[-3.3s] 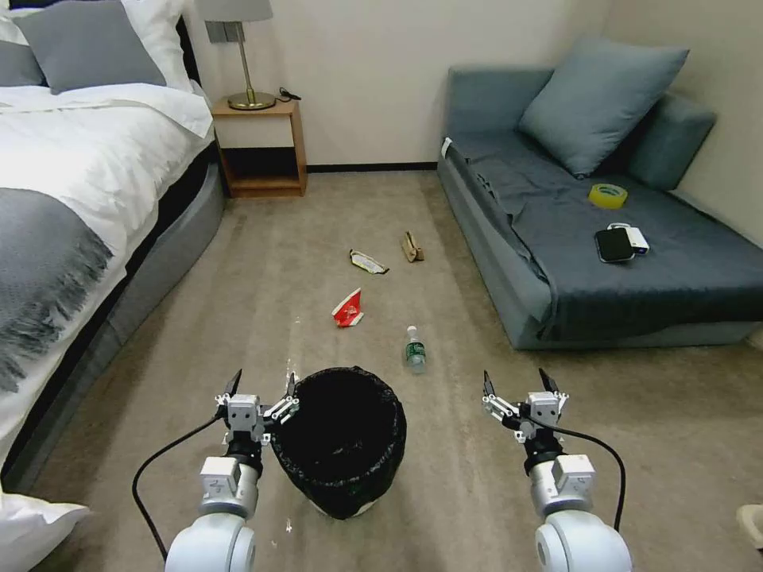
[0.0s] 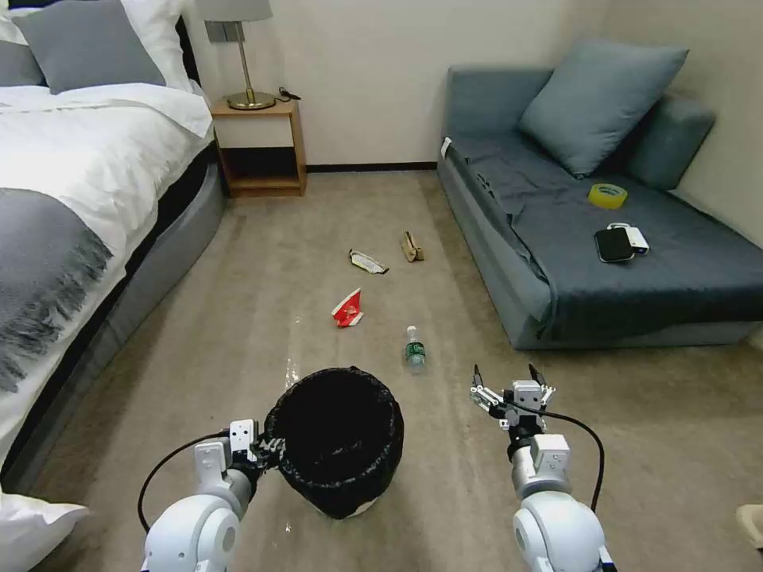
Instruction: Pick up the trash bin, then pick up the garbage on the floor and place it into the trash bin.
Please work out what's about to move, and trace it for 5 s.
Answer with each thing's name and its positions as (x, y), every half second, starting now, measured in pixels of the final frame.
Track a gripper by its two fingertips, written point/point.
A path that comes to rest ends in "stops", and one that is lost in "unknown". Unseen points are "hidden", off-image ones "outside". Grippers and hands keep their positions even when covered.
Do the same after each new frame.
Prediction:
trash bin with black liner: (335, 442) (336, 450) (304, 439) (307, 416) (304, 408) (291, 404) (290, 403) (287, 400) (284, 400) (277, 401) (270, 402)
plastic bottle with green label: (415, 352) (415, 352) (415, 352) (415, 352) (415, 352) (415, 352) (414, 357) (418, 396) (422, 430) (423, 445) (425, 460)
red and white wrapper: (348, 310) (348, 310) (348, 310) (348, 310) (348, 310) (348, 310) (346, 315) (346, 343) (342, 371) (342, 383) (341, 396)
brown paper wrapper: (411, 248) (411, 248) (411, 248) (411, 248) (411, 248) (411, 248) (410, 250) (414, 269) (416, 287) (417, 294) (418, 301)
robot's left gripper: (265, 439)/(283, 436) (275, 439)/(278, 438) (251, 413)/(254, 412) (250, 390)/(253, 390) (242, 386)/(246, 386) (229, 384)/(232, 383) (228, 383)/(231, 382) (226, 382)/(229, 382) (221, 382)/(225, 381) (220, 385)/(223, 384) (209, 382)/(212, 381)
robot's right gripper: (532, 370)/(478, 370) (532, 370)/(478, 369) (534, 368)/(479, 366) (557, 361)/(497, 360) (552, 358)/(492, 359) (542, 361)/(483, 364) (540, 362)/(481, 365) (538, 363)/(480, 366) (535, 363)/(477, 367) (525, 366)/(468, 370) (477, 388)/(429, 395)

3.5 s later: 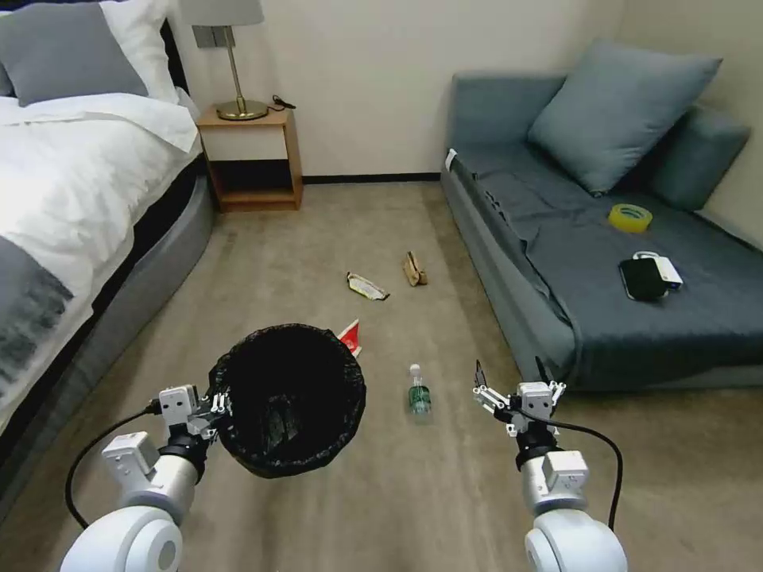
trash bin with black liner: (287, 400) (284, 400) (277, 401) (270, 402) (265, 404) (259, 406) (254, 409) (253, 411) (255, 412) (271, 415) (288, 417)
plastic bottle with green label: (418, 396) (422, 430) (423, 445) (425, 460) (426, 469) (426, 469) (426, 469) (426, 467) (427, 443) (402, 367) (324, 369)
red and white wrapper: (346, 343) (342, 371) (342, 383) (341, 396) (341, 404) (341, 404) (341, 404) (341, 404) (341, 404) (341, 404) hidden
brown paper wrapper: (414, 269) (416, 287) (417, 294) (418, 301) stops
robot's left gripper: (226, 382)/(229, 382) (221, 382)/(225, 381) (220, 385)/(223, 384) (209, 382)/(212, 381) (203, 387)/(206, 386) (198, 389)/(201, 388) (194, 393)/(197, 392) (192, 396)/(195, 395) (193, 396)/(196, 395) (212, 400)/(215, 399) (232, 399)/(235, 398)
robot's right gripper: (538, 363)/(480, 366) (535, 363)/(477, 367) (525, 366)/(468, 370) (477, 388)/(429, 395) (442, 445)/(400, 451) (448, 457)/(408, 462) (446, 464)/(408, 472) (439, 471)/(420, 475) (433, 468)/(426, 470) (411, 353)/(403, 354) (314, 368)/(304, 373)

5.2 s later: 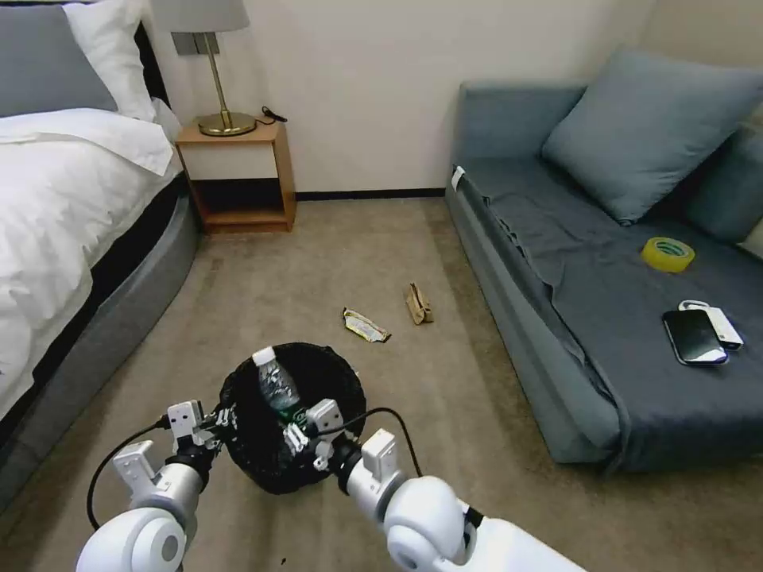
trash bin with black liner: (293, 417) (294, 416) (291, 413) (282, 410) (273, 406) (265, 403) (259, 402) (252, 400) stops
plastic bottle with green label: (284, 398) (281, 410) (281, 429) (277, 432) (272, 435) (267, 436) (262, 434) (258, 433) stops
red and white wrapper: hidden hidden hidden hidden hidden (341, 404) (341, 404) (341, 404) (339, 430) (334, 486) (331, 525)
brown paper wrapper: (418, 305) (418, 305) (418, 305) (418, 305) (418, 305) (418, 305) (418, 305) (418, 305) (420, 319) (424, 349) (426, 369)
robot's left gripper: (233, 400)/(236, 399) (234, 399)/(237, 398) (230, 397)/(233, 396) (224, 396)/(227, 395) (216, 393)/(219, 392) (199, 389)/(202, 388) (191, 386)/(194, 385) (187, 388)/(190, 386) stops
robot's right gripper: (287, 405)/(278, 412) (286, 418)/(275, 426) (305, 408)/(266, 435) (344, 362)/(295, 393) (436, 345)/(382, 366) (505, 380)/(447, 391) (499, 388)/(441, 399) (493, 388)/(436, 401) (488, 389)/(431, 402) (487, 388)/(430, 401) (477, 386)/(422, 400)

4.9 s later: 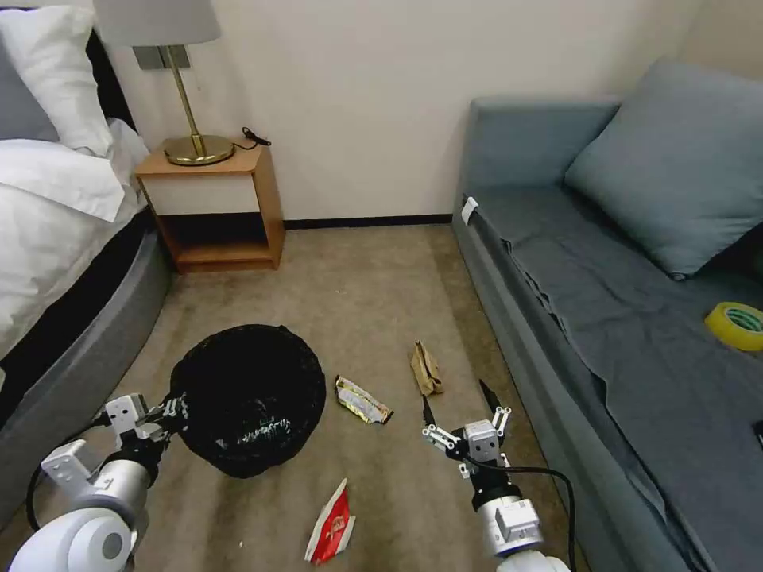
trash bin with black liner: (248, 400) (237, 405) (232, 406) (241, 402) (242, 399) (240, 398) (241, 397) (244, 398) (246, 401) (249, 404) (256, 407)
plastic bottle with green label: (256, 433) (245, 439) (240, 439) (248, 434) (249, 430) (247, 429) (248, 428) (250, 430) (252, 433) (255, 436) (260, 440)
red and white wrapper: (331, 525) (331, 525) (331, 525) (331, 525) (331, 525) (331, 525) (333, 525) (339, 515) (348, 497) (357, 465) (365, 376)
robot's left gripper: (184, 389)/(187, 388) (173, 392)/(176, 390) (160, 401)/(163, 400) (176, 393)/(179, 392) (175, 388)/(178, 387) (174, 386)/(177, 384) (176, 387)/(179, 386) (179, 387)/(182, 386) (180, 388)/(183, 387) (185, 392)/(188, 391) (191, 394)/(194, 393)
robot's right gripper: (482, 386)/(426, 400) (425, 410)/(377, 428) (377, 466)/(335, 488) (365, 509)/(321, 526) (356, 511)/(313, 530) (357, 492)/(316, 511) (359, 493)/(323, 511) (350, 497)/(335, 505) (344, 496)/(343, 496) (364, 434)/(364, 435) (386, 355)/(386, 355)

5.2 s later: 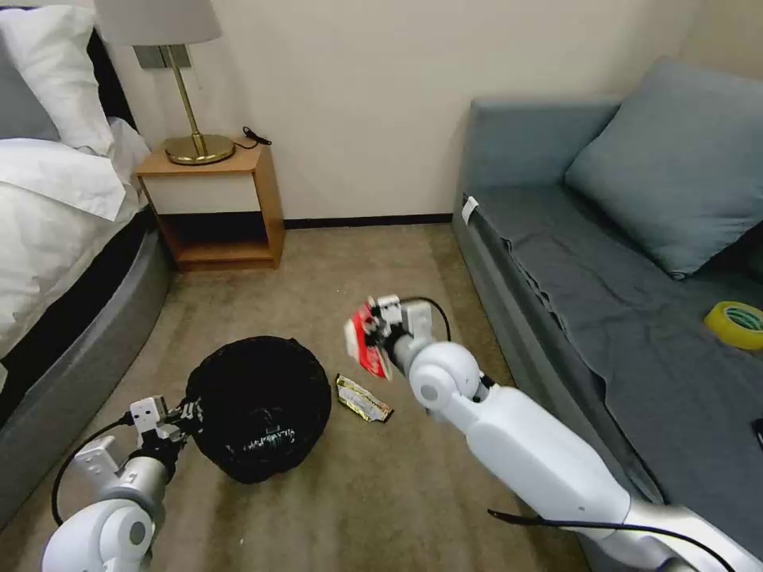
trash bin with black liner: (259, 409) (268, 411) (269, 409) (268, 407) (262, 404) (255, 401) (251, 400) (247, 400) (242, 402) stops
plastic bottle with green label: (262, 442) (274, 442) hidden hidden (266, 434) (260, 431) (257, 429) (253, 428) (249, 430) stops
red and white wrapper: (368, 341) (279, 325) (269, 383) (263, 426) (260, 437) (253, 435) (249, 433) (246, 433) (242, 435) stops
brown paper wrapper: hidden hidden hidden (426, 369) (426, 369) (426, 369) (426, 369) (426, 370) (426, 371) (429, 387) (432, 403)
robot's left gripper: (200, 394)/(203, 393) (211, 395)/(213, 394) (212, 394)/(214, 393) (211, 392)/(213, 391) (204, 391)/(206, 390) (190, 388)/(193, 387) (188, 389)/(191, 387) (185, 386)/(188, 385) (179, 389)/(182, 388) stops
robot's right gripper: (362, 314)/(362, 314) (273, 308)/(272, 308) (253, 374)/(252, 374) (271, 379)/(247, 392) (351, 320)/(303, 341) (436, 331)/(383, 348) (487, 362)/(430, 375) (485, 365)/(428, 378) (481, 367)/(424, 380) (476, 368)/(421, 382) (471, 369)/(416, 383)

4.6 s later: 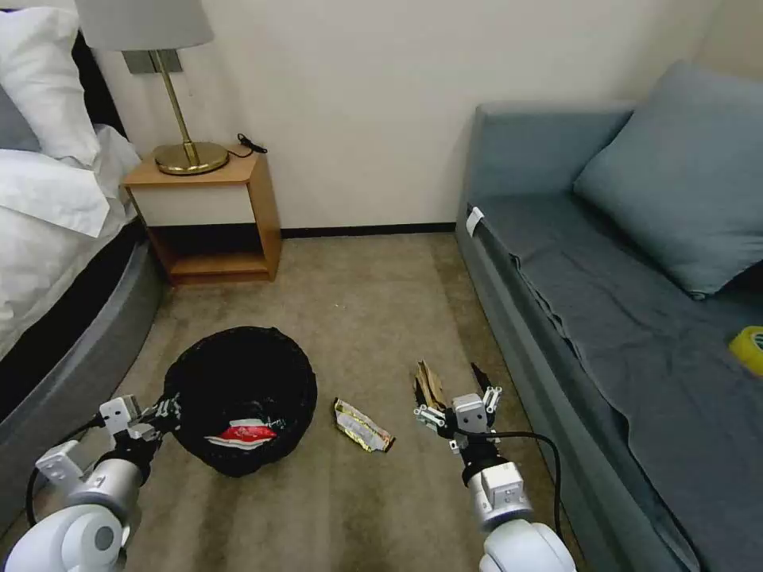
brown paper wrapper: (430, 391) (432, 406) (433, 415) (433, 415) (433, 415) (433, 415) (432, 415) (432, 415) (416, 392) (374, 335) (349, 300)
robot's right gripper: (475, 369)/(420, 383) (469, 369)/(415, 384) (453, 371)/(402, 387) (425, 368)/(385, 385) (441, 382)/(405, 398) (444, 399)/(411, 416) (449, 408)/(420, 424) (442, 414)/(429, 420) (436, 411)/(436, 411) (414, 345)/(414, 345) (290, 303)/(290, 303)

